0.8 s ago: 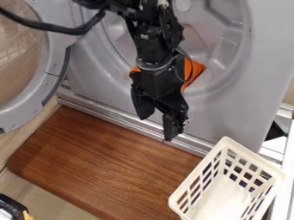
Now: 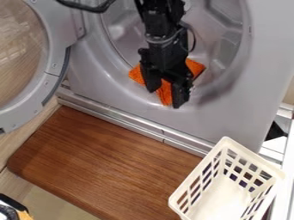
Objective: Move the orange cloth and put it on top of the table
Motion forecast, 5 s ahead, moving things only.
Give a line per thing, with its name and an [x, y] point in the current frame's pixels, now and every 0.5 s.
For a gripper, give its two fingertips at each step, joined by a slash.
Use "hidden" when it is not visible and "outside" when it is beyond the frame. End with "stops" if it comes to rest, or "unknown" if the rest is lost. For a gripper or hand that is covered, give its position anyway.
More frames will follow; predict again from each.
orange cloth: [167, 74] [167, 74] [165, 75] [164, 75] [165, 80] [144, 109] [109, 144] [90, 155] [81, 158] [79, 161] [79, 162]
black robot gripper: [154, 90]/[178, 107] [158, 72]/[182, 92] [146, 77]/[166, 92] [142, 83]/[153, 91] [142, 88]/[150, 94] [121, 114]/[129, 120] [85, 148]/[93, 155] [66, 162]/[74, 168] [58, 168]/[66, 173] [54, 166]/[70, 175] [53, 154]/[78, 168]

